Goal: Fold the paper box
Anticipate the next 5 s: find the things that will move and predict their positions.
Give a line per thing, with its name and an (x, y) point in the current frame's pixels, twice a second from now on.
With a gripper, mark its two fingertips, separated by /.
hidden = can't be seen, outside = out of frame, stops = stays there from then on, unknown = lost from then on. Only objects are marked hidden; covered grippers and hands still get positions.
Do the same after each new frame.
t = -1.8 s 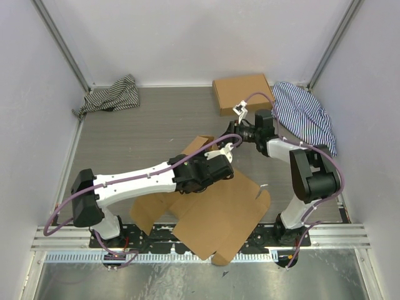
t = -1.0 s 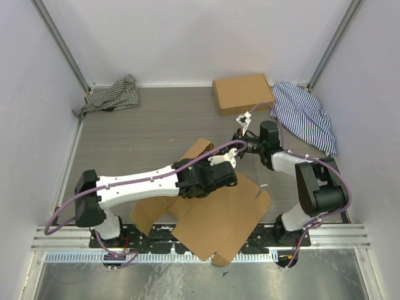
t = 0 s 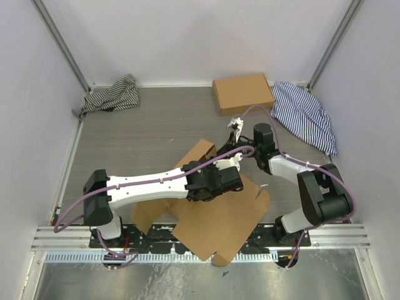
brown cardboard box with hinged lid and flaps: (204, 197) (204, 197) (205, 196) (203, 195) (200, 189) (203, 176) (204, 176) (206, 177) (207, 178) (205, 177) (203, 176)
robot's left gripper: (192, 162)/(192, 162) (194, 163)/(194, 163) (195, 164)/(195, 164) (197, 161)/(197, 162) (185, 154)/(193, 161) (139, 144)/(157, 148) (126, 130)/(145, 128) (128, 137)/(140, 132) (135, 137)/(145, 132) (134, 132)/(141, 128) (147, 147)/(152, 144)
robot's right gripper: (211, 162)/(214, 155) (208, 164)/(212, 156) (205, 159)/(209, 154) (206, 155)/(207, 154) (210, 151)/(211, 150) (232, 143)/(233, 143) (242, 142)/(243, 142) (241, 146)/(242, 146) (240, 148)/(241, 148) (237, 147)/(238, 146) (234, 146)/(235, 146)

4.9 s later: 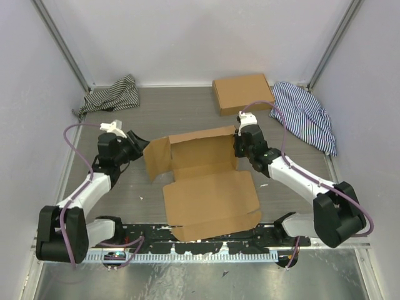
brown cardboard box with hinged lid and flaps: (203, 176) (206, 176) (206, 176) (204, 177) (201, 179) (198, 180) (195, 181) stops
robot's left gripper: (146, 146)/(152, 143) (154, 153)/(160, 151) (166, 162)/(172, 162) (164, 164)/(172, 164) (164, 162)/(172, 162) (162, 160)/(170, 160) (161, 159)/(164, 159) (159, 155)/(159, 155) (158, 157)/(158, 157) (154, 158)/(159, 157) (151, 161)/(160, 160)
robot's right gripper: (234, 146)/(236, 146) (233, 145)/(234, 145) (232, 145)/(233, 145) (232, 147)/(233, 146) (230, 148)/(231, 148) (228, 151)/(229, 151) (227, 152)/(228, 152) stops

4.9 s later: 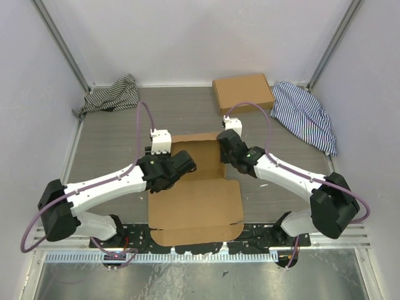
brown cardboard box with hinged lid and flaps: (194, 183) (190, 184) (190, 182) (189, 180) (189, 178) (188, 177) (180, 165) (178, 163) (178, 164) (178, 164) (175, 160)
robot's left gripper: (151, 160)/(160, 159) (137, 155)/(148, 154) (121, 160)/(134, 160) (109, 169)/(122, 169) (110, 171)/(124, 171) (107, 172)/(120, 171) stops
robot's right gripper: (224, 153)/(225, 153) (221, 152)/(222, 151) (211, 145)/(227, 142) (214, 132)/(231, 128) (214, 147)/(230, 146) (213, 149)/(215, 149) (221, 154)/(223, 155) (194, 162)/(208, 167) (211, 126)/(225, 123) (205, 133)/(217, 128) (212, 136)/(212, 136)

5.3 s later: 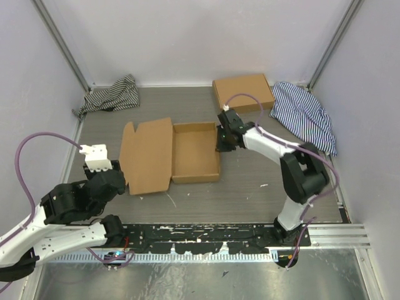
brown cardboard box with hinged lid and flaps: (172, 155) (137, 178) (136, 178) (136, 178) (141, 170) (156, 159) (173, 163) (175, 159) stops
robot's left gripper: (108, 173)/(122, 172) (103, 174)/(117, 172) (105, 174)/(119, 172) (105, 174)/(119, 172) (105, 174)/(120, 172) (106, 174)/(120, 172) (111, 172)/(126, 171) (128, 157)/(144, 154) (132, 152)/(145, 147) (129, 154)/(143, 147) (126, 159)/(140, 150)
robot's right gripper: (215, 150)/(217, 151) (178, 149)/(196, 145) (176, 159)/(186, 150) (166, 158)/(175, 149) (173, 159)/(175, 157) (200, 163)/(201, 162) (213, 171)/(214, 171) (214, 172)/(215, 172) (209, 171)/(211, 170) (202, 176)/(213, 175) (198, 157)/(218, 155)

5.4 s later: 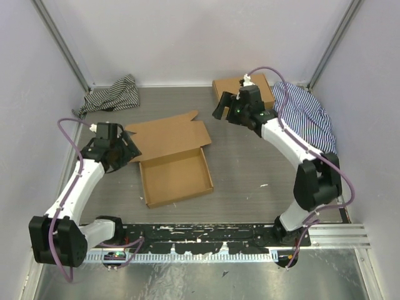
brown cardboard box with hinged lid and flaps: (173, 159) (173, 159) (173, 159) (169, 159) (176, 161) (182, 163) (184, 164) (185, 166) (186, 167) (187, 170) (188, 172)
robot's left gripper: (126, 162)/(139, 153) (126, 167)/(139, 157) (127, 169)/(139, 159) (126, 169)/(139, 159) (124, 167)/(137, 158) (127, 165)/(141, 156) (134, 161)/(146, 152) (137, 165)/(148, 157) (141, 160)/(149, 153) (151, 151)/(159, 146) (155, 152)/(163, 148)
robot's right gripper: (212, 115)/(230, 120) (200, 131)/(212, 136) (197, 134)/(207, 138) (199, 133)/(202, 135) (202, 131)/(203, 131) (211, 135)/(212, 135) (214, 137)/(215, 137) (215, 138)/(215, 138) (215, 139)/(216, 139) (213, 142)/(214, 142) (209, 144)/(210, 144)

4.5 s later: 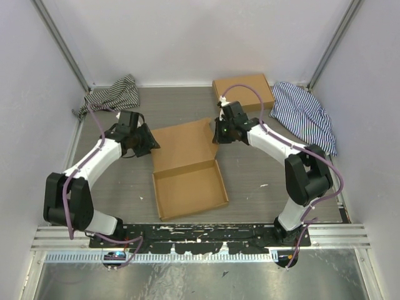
brown cardboard box with hinged lid and flaps: (187, 170) (188, 172) (189, 172) (191, 167) (193, 162) (193, 170) (193, 181) stops
robot's left gripper: (150, 151)/(159, 146) (155, 152)/(163, 148) (156, 154)/(165, 150) (157, 154)/(166, 152) (158, 161)/(167, 159) (150, 152)/(158, 150) (148, 177)/(155, 175) (136, 157)/(151, 154) (149, 144)/(159, 141) (155, 142)/(164, 139) (155, 145)/(164, 142)
robot's right gripper: (213, 142)/(214, 142) (209, 144)/(210, 144) (199, 150)/(203, 149) (195, 153)/(203, 152) (194, 159)/(202, 157) (198, 156)/(206, 154) (210, 190)/(218, 187) (224, 153)/(246, 155) (230, 146)/(243, 148) (228, 148)/(237, 149) (228, 148)/(237, 149)

